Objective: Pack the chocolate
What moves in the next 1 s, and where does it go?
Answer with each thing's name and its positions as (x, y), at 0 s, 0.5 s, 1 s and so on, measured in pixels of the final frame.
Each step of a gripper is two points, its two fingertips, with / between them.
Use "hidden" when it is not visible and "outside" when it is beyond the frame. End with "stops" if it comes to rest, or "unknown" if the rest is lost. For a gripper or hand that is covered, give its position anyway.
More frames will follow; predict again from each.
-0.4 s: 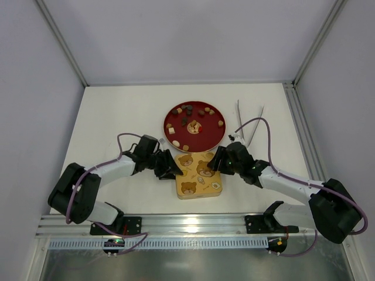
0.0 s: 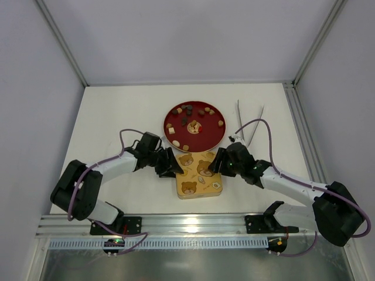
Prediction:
robot's left gripper: (176, 176)/(183, 172) (176, 173)/(183, 170) (171, 170)/(180, 166)

